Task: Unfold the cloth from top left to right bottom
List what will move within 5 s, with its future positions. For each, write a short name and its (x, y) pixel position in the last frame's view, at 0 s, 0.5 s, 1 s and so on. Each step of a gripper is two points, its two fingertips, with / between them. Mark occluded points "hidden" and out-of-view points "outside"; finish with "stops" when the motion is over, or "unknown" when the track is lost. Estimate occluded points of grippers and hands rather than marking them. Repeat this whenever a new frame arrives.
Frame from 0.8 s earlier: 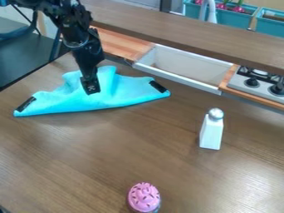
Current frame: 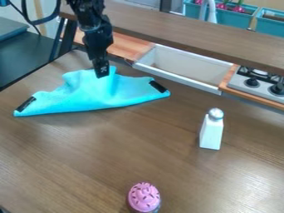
black robot gripper: (103, 76)/(100, 60) (98, 67)/(93, 53) (94, 60)/(89, 47) (92, 62)/(87, 50) (91, 70)/(87, 57) (92, 80)/(90, 67) (92, 83)/(92, 73) (92, 80)/(92, 76) (91, 76)/(91, 74) (90, 65)/(90, 62) (92, 76)/(92, 73)

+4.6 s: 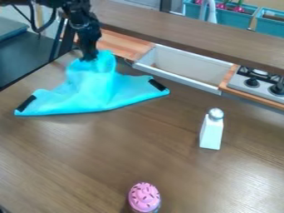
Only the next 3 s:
turquoise cloth: (92, 88) (92, 91) (92, 94) (97, 100) (104, 108) (102, 117) (100, 127)
black robot gripper: (90, 61)/(90, 59) (92, 80)/(92, 77) (95, 98)/(94, 95) (94, 122)/(94, 119) (92, 149)/(93, 145) (105, 162)/(106, 158) (119, 175)/(119, 170)

